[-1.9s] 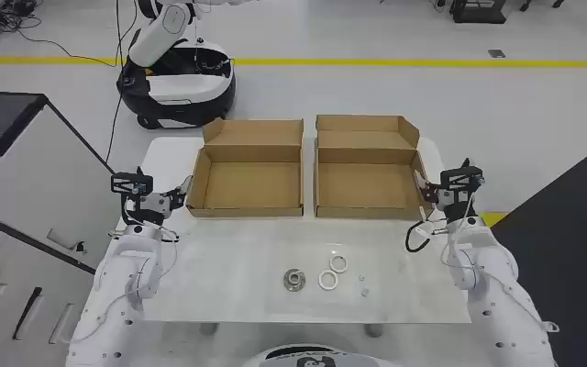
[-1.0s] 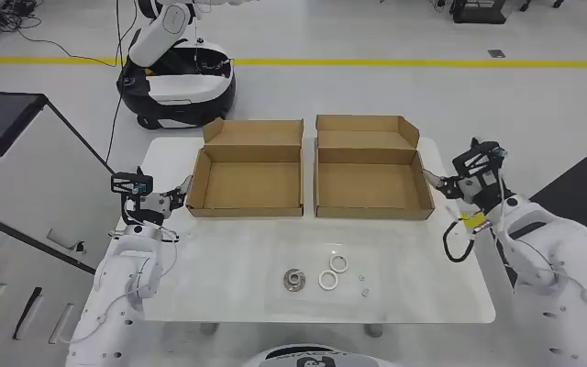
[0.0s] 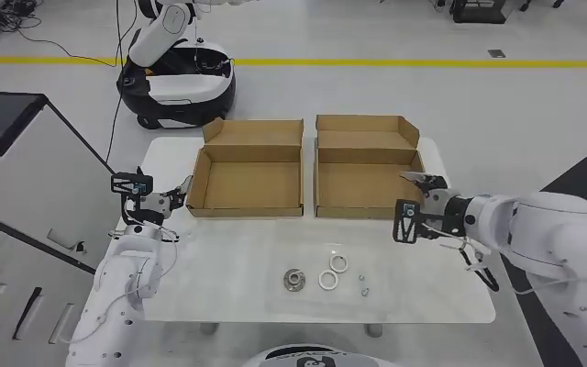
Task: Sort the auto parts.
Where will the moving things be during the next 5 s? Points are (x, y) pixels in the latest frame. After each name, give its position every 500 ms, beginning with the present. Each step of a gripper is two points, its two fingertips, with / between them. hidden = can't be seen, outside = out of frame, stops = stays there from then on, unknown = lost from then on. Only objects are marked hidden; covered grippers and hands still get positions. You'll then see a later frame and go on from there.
robot's right gripper: (400, 233)/(408, 168) (387, 254)/(382, 187) (383, 286)/(378, 219) (378, 289)/(375, 228) (377, 292)/(375, 234) (374, 288)/(371, 247) (370, 289)/(367, 257) (367, 292)/(365, 262) (373, 301)/(370, 270) (372, 303)/(369, 274) (369, 304)/(367, 280)

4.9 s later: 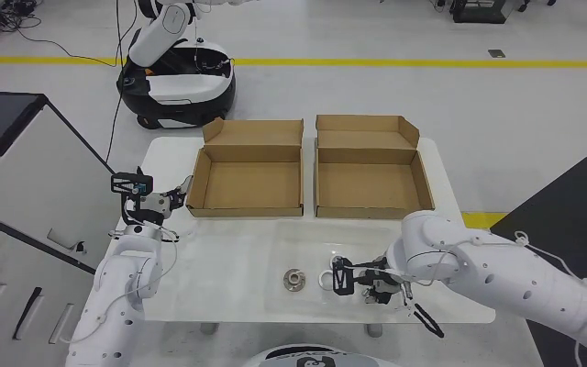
small silver bolt: (365, 293) (365, 294) (363, 286) (362, 278) (363, 253) (364, 231) (358, 229) (354, 226) stops
robot's right gripper: (370, 305)/(367, 279) (367, 301)/(366, 285) (367, 291)/(367, 291) (365, 275)/(365, 274) (363, 254)/(363, 253) (371, 223)/(371, 222) (363, 222)/(362, 221) (358, 220)/(358, 219) stops

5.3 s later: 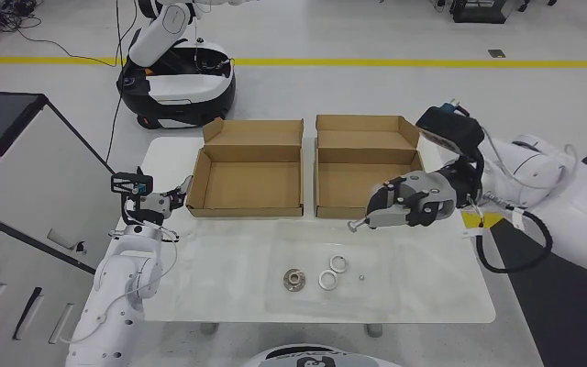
small silver bolt: (357, 224) (376, 216) (403, 230) (431, 213) (440, 204) (438, 217) (453, 217) (468, 217) (466, 219) (440, 202) (388, 162)
robot's right gripper: (360, 218)/(359, 217) (375, 206)/(374, 205) (405, 235)/(403, 234) (399, 205)/(397, 205) (498, 174)/(495, 174) (432, 212)/(430, 212) (438, 213)/(435, 212) (467, 211)/(464, 211) (454, 215)/(452, 215) (433, 200)/(431, 200) (385, 161)/(385, 161)

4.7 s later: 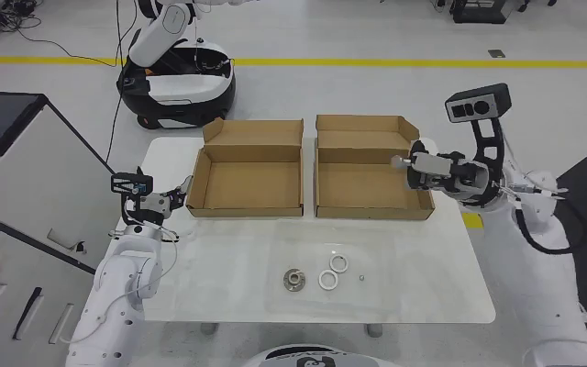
small silver bolt: (401, 162) (380, 161) (371, 132) (381, 153) (388, 169) (392, 181) stops
robot's right gripper: (400, 164)/(399, 164) (385, 162)/(385, 162) (378, 131)/(379, 131) (383, 149)/(383, 149) (395, 166)/(396, 166) (393, 182)/(394, 182) (398, 180)/(399, 180) (395, 184)/(397, 184) (374, 172)/(418, 166) (358, 167)/(401, 153) (347, 219)/(387, 188)

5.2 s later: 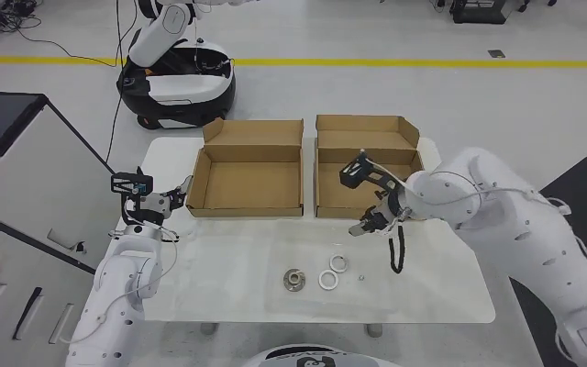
robot's right gripper: (349, 236)/(386, 199) (364, 272)/(385, 219) (369, 303)/(384, 245) (362, 300)/(378, 245) (358, 287)/(370, 253) (359, 286)/(370, 262) (359, 286)/(369, 266) (357, 283)/(365, 267) (358, 279)/(364, 269) (361, 268)/(361, 268) (359, 268)/(359, 267)

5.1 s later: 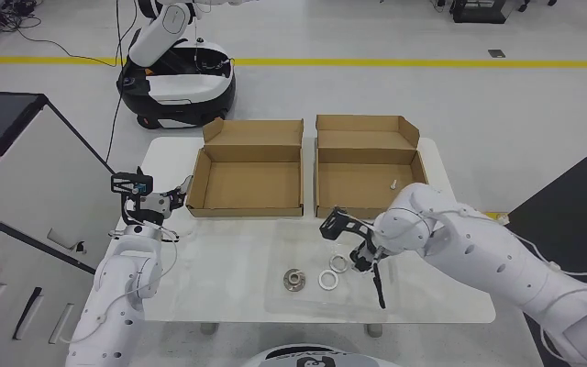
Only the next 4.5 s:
small silver nut: hidden hidden (356, 226) (349, 215) (387, 199) (418, 188) (424, 196) (392, 190) (475, 205) (444, 206)
robot's right gripper: (357, 266)/(358, 266) (361, 248)/(362, 247) (356, 223)/(356, 223) (345, 212)/(345, 212) (394, 181)/(393, 181) (411, 181)/(409, 182) (411, 193)/(408, 194) (381, 178)/(380, 179) (460, 204)/(457, 205) (413, 201)/(411, 202)

